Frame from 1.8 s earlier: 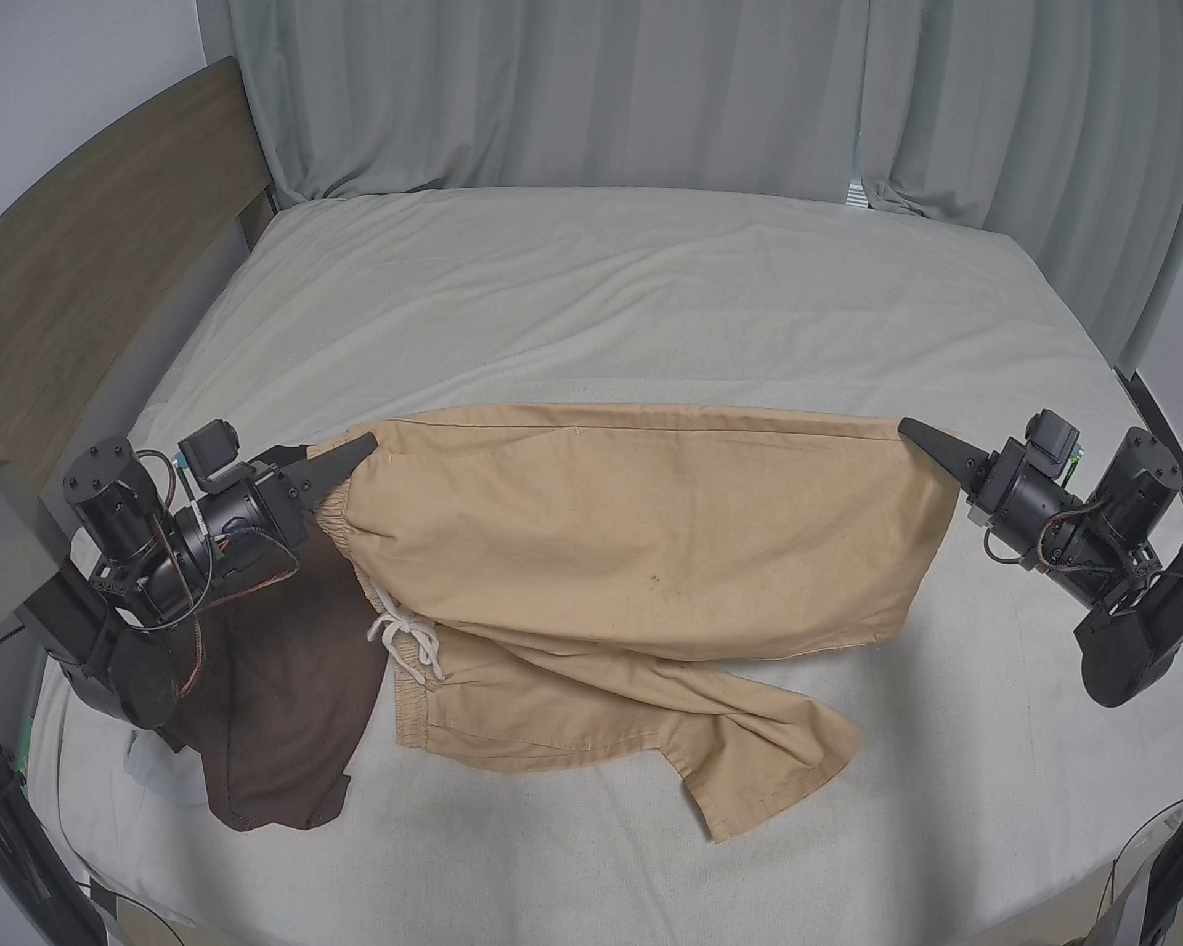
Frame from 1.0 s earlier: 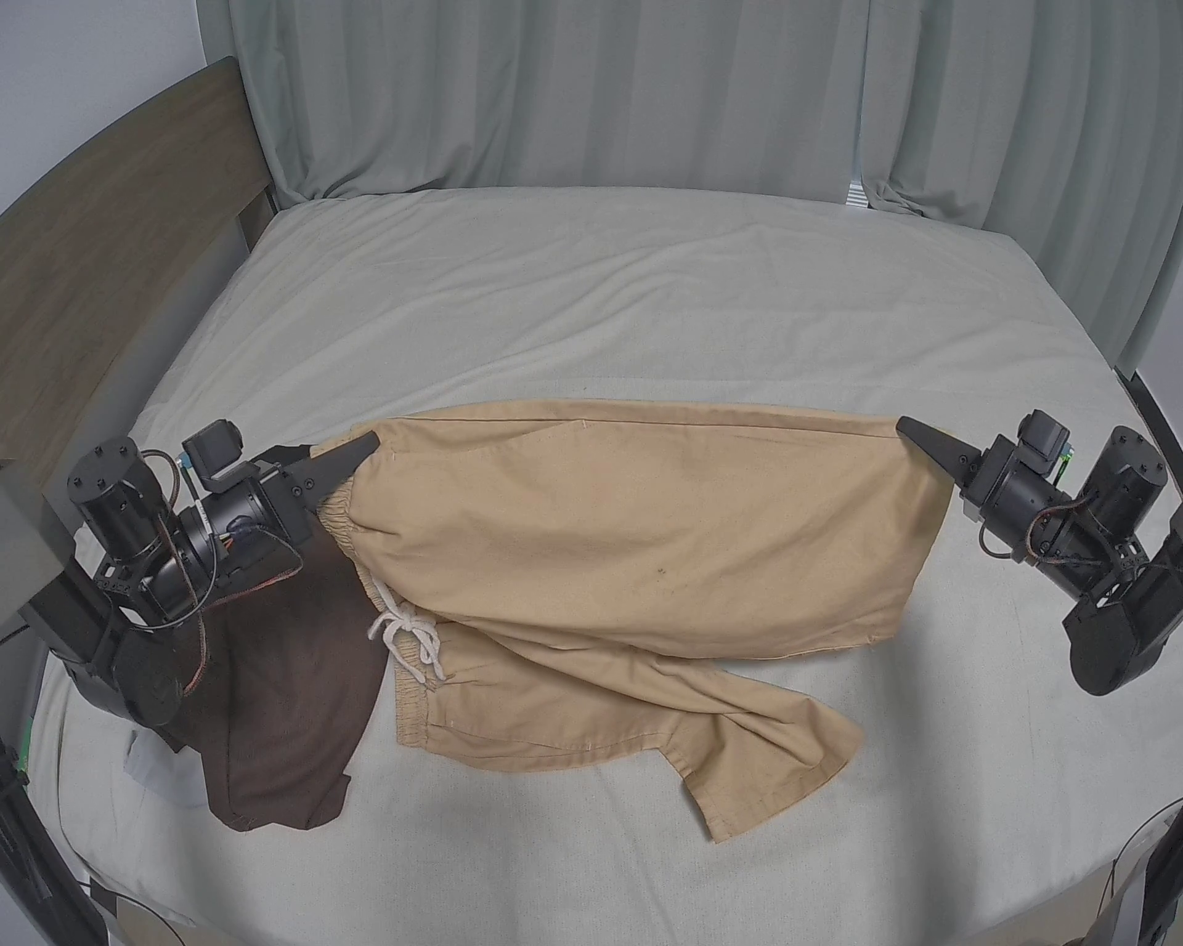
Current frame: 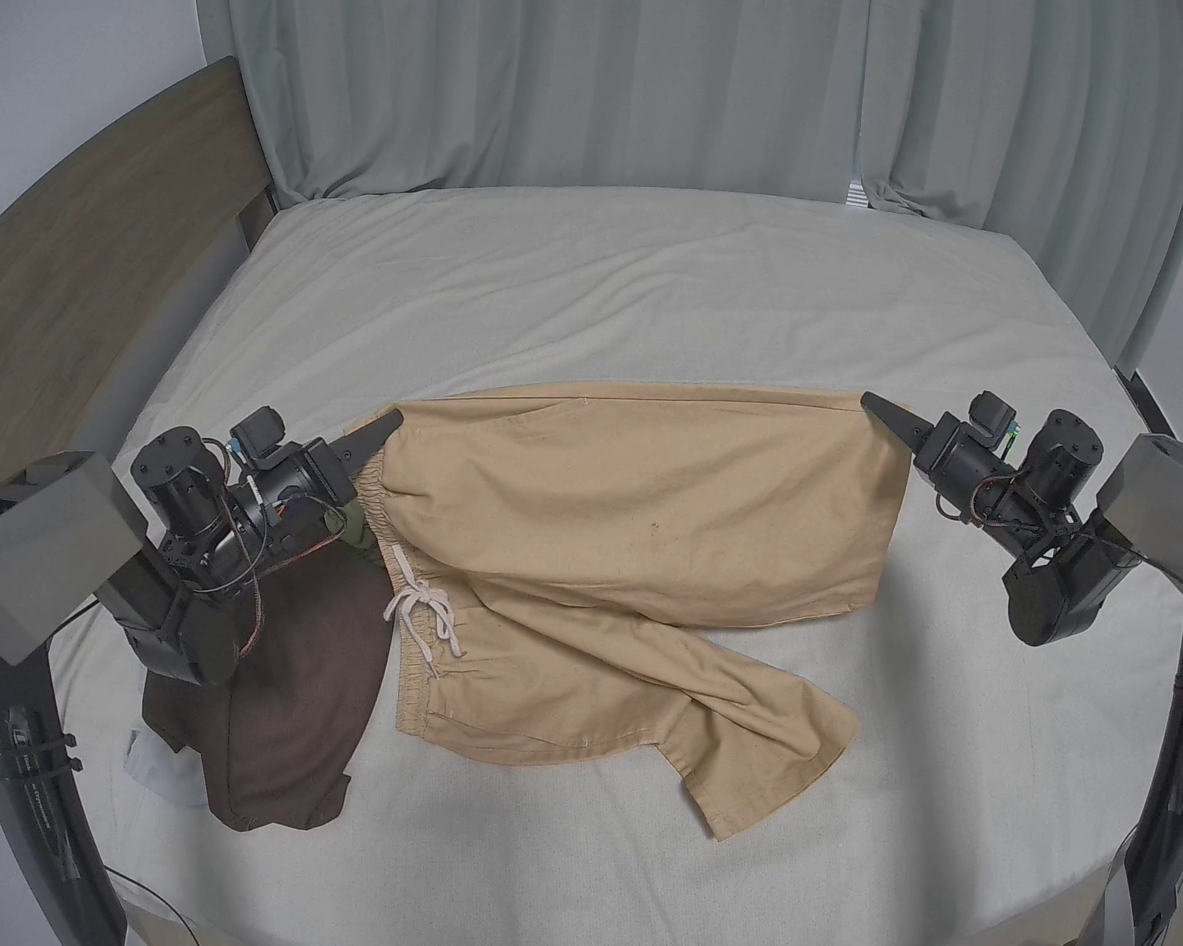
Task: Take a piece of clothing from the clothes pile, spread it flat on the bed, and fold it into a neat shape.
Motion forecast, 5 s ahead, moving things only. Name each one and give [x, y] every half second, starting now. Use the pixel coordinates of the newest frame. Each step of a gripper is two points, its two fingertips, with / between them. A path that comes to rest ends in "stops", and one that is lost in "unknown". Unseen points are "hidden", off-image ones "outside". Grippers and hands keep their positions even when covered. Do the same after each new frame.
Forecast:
tan drawstring shorts: [625, 576] [621, 581] [618, 584] [615, 594] [612, 611] stops
robot's left gripper: [390, 415]/[392, 414] [400, 416]/[403, 415] [404, 418]/[406, 416] [401, 426]/[420, 413] [408, 445]/[437, 419] [379, 444]/[407, 416] [360, 468]/[391, 455] [383, 496]/[420, 493] stops
robot's right gripper: [871, 394]/[872, 396] [854, 404]/[855, 405] [837, 402]/[838, 403] [828, 405]/[832, 408] [819, 432]/[847, 444] [841, 446]/[871, 460] [860, 507]/[890, 523] [848, 570]/[888, 577] [843, 630]/[885, 639] [825, 689]/[870, 698] [795, 721]/[840, 734]

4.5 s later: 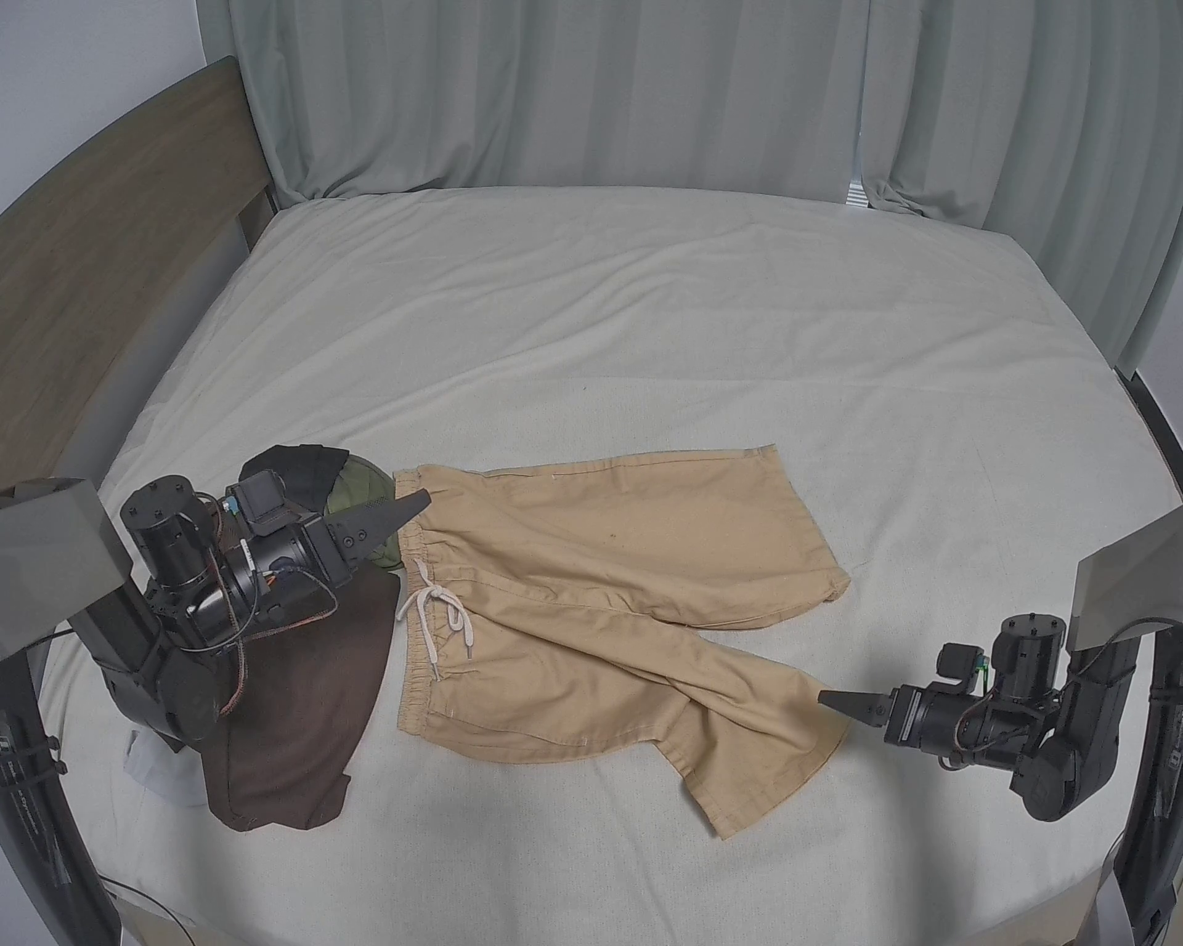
robot's left gripper: [386, 499]/[423, 497] [387, 501]/[425, 499] [387, 501]/[425, 499] [388, 501]/[425, 499] [389, 504]/[427, 503] [391, 507]/[429, 506] [394, 508]/[432, 507] [394, 506]/[432, 506] [393, 505]/[431, 505] [394, 513]/[431, 514] [395, 533]/[434, 543]
robot's right gripper: [825, 689]/[870, 698] [795, 721]/[840, 734] [782, 692]/[826, 713] [796, 639]/[835, 669] [803, 652]/[842, 682] [826, 667]/[829, 669] [845, 636]/[847, 638] [860, 583]/[862, 584] [852, 572]/[854, 574] [840, 552]/[881, 579] [840, 668]/[882, 672]

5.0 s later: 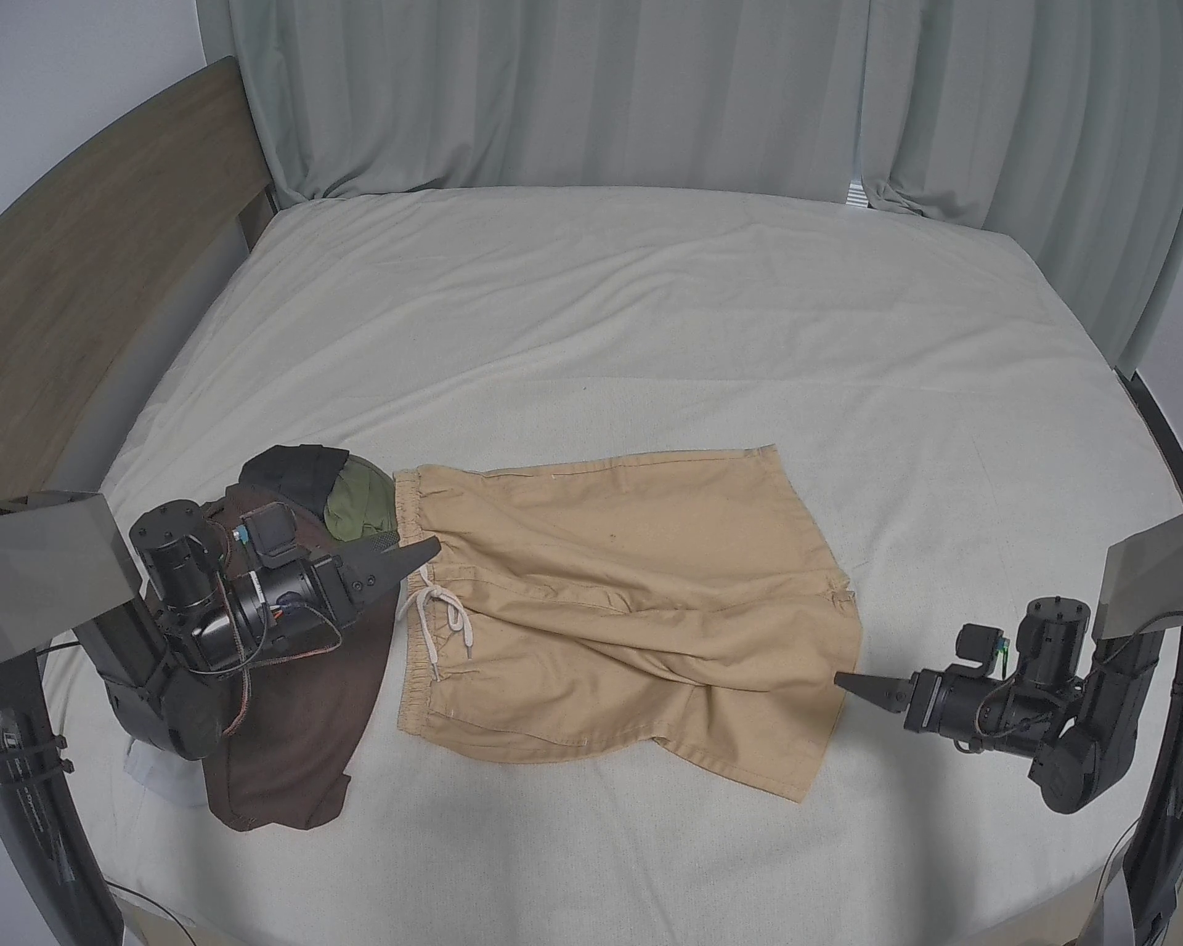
robot's left gripper: [395, 533]/[434, 543] [395, 552]/[434, 562] [395, 553]/[434, 563] [395, 553]/[434, 563] [394, 553]/[433, 562] [393, 556]/[431, 565] [387, 606]/[420, 615] [388, 664]/[424, 675] [398, 699]/[435, 710] [414, 709]/[442, 717] [428, 718]/[431, 719]
robot's right gripper: [840, 668]/[882, 672] [820, 738]/[866, 732] [798, 768]/[846, 761] [780, 782]/[828, 774] [754, 782]/[802, 775] [782, 789]/[784, 788] [786, 786]/[788, 785] [788, 784]/[791, 783] [788, 783]/[791, 783] [789, 782]/[792, 782] [808, 780]/[811, 780]

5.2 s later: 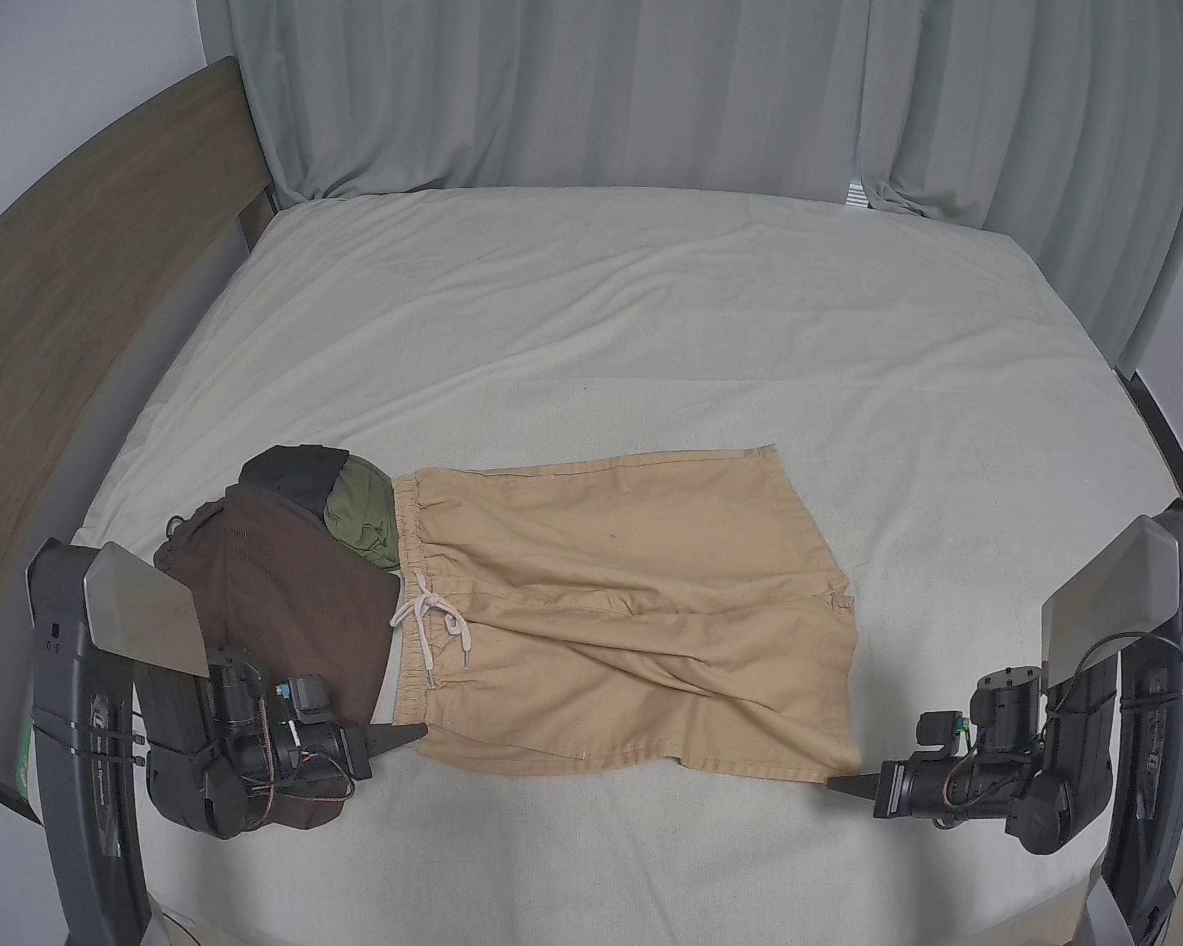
tan drawstring shorts: [625, 617] [625, 645] [621, 660] [621, 664] [621, 659] [621, 647] [618, 637] [615, 616] [612, 593] [615, 582] [618, 571]
robot's left gripper: [421, 726]/[424, 727] [404, 767]/[407, 769] [391, 787]/[394, 788] [385, 802]/[387, 804] [386, 783]/[388, 784] [383, 726]/[385, 727] [379, 699]/[381, 699] [374, 665]/[377, 664] [368, 633]/[370, 631] [362, 594]/[364, 592] [360, 573]/[362, 570]
robot's right gripper: [829, 778]/[832, 778] [853, 793]/[856, 792] [851, 813]/[855, 813] [860, 804]/[863, 803] [867, 776]/[869, 775] [872, 725]/[875, 725] [866, 719]/[868, 718] [874, 674]/[875, 675] [871, 601]/[872, 602] [872, 550]/[873, 551] [868, 503]/[869, 505]

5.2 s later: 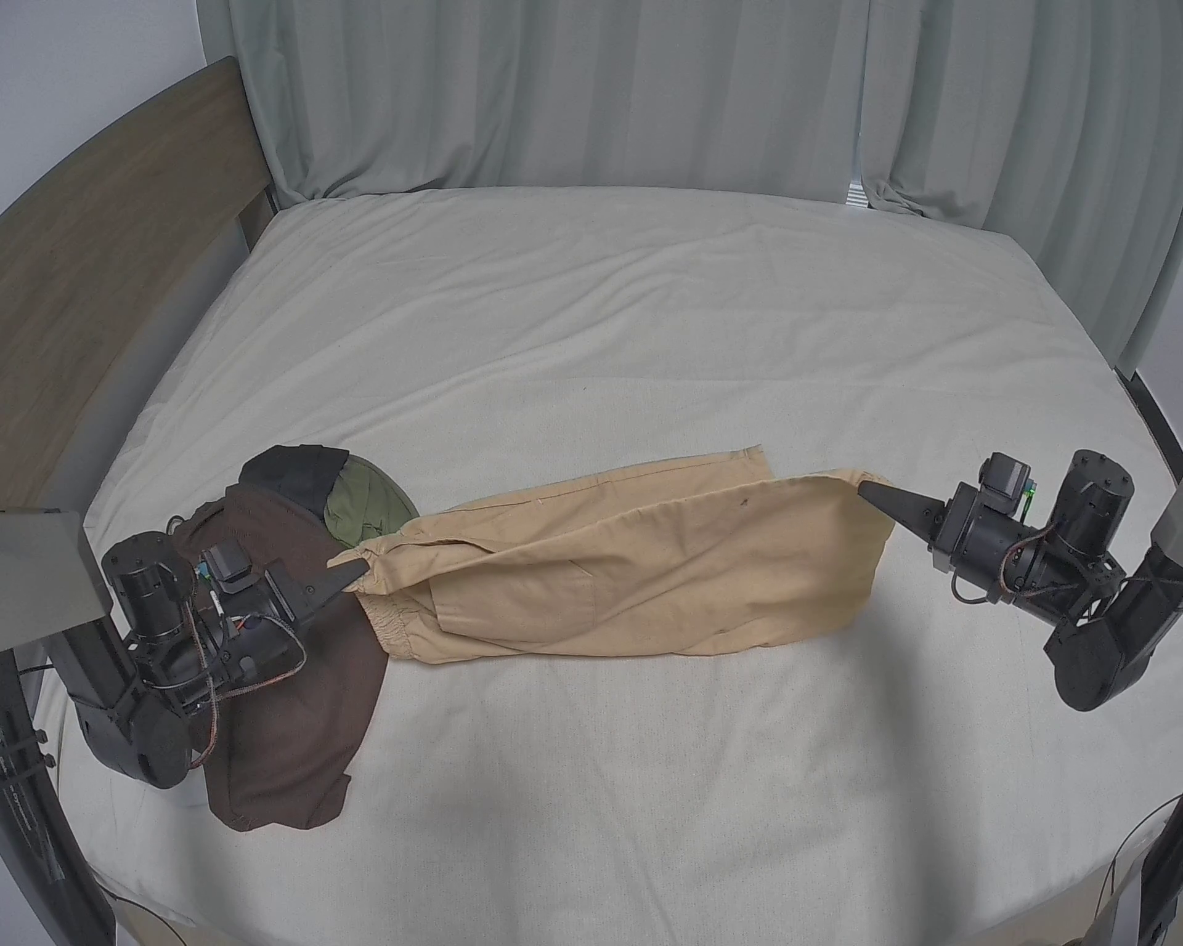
robot's left gripper: [359, 567]/[361, 563] [358, 548]/[361, 545] [365, 531]/[367, 527] [375, 531]/[377, 528] [378, 530]/[380, 527] [373, 538]/[388, 514] [363, 540]/[389, 499] [354, 511]/[379, 469] [350, 520]/[390, 510] [346, 538]/[396, 546] [347, 541]/[397, 549]
robot's right gripper: [865, 484]/[866, 486] [849, 462]/[850, 464] [835, 453]/[836, 455] [818, 449]/[819, 451] [807, 448]/[808, 450] [799, 445]/[800, 447] [783, 437]/[800, 462] [795, 498]/[813, 521] [771, 537]/[795, 553] [756, 584]/[788, 597] [734, 619]/[773, 634]

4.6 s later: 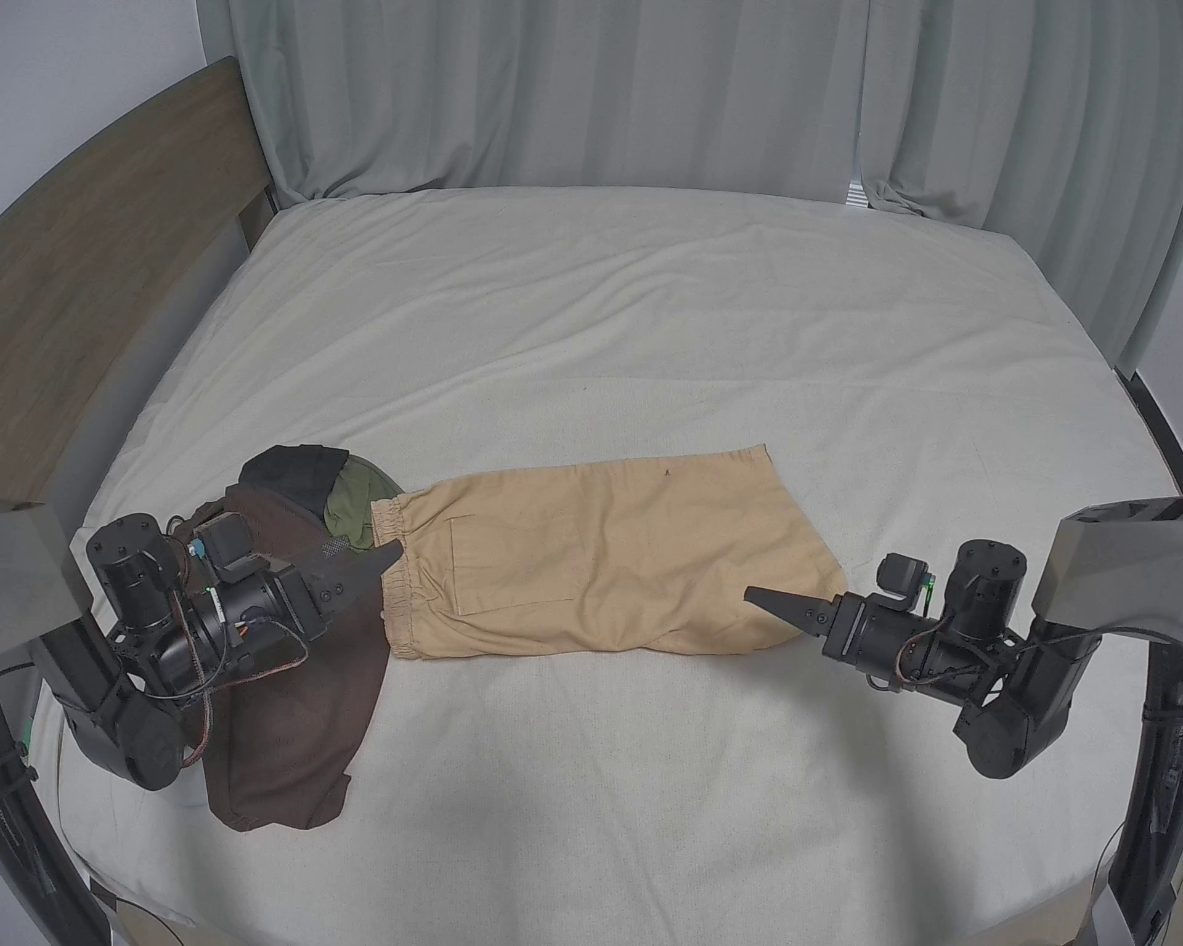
tan drawstring shorts: [608, 560] [608, 560] [608, 560] [608, 560] [608, 560] [609, 560] [619, 575] [639, 607] [667, 643] [686, 675] [686, 679]
robot's left gripper: [346, 538]/[396, 546] [348, 543]/[398, 551] [349, 545]/[399, 552] [349, 546]/[399, 553] [349, 546]/[399, 552] [350, 546]/[399, 552] [353, 556]/[403, 562] [356, 562]/[405, 567] [353, 562]/[401, 567] [354, 561]/[400, 564] [348, 549]/[387, 551]
robot's right gripper: [752, 587]/[787, 601] [731, 627]/[771, 642] [721, 635]/[763, 653] [706, 609]/[744, 635] [693, 591]/[729, 621] [709, 614]/[711, 615] [721, 636]/[724, 637] [749, 671]/[752, 672] [782, 710]/[785, 711] [803, 749]/[806, 749] [784, 766]/[818, 770]

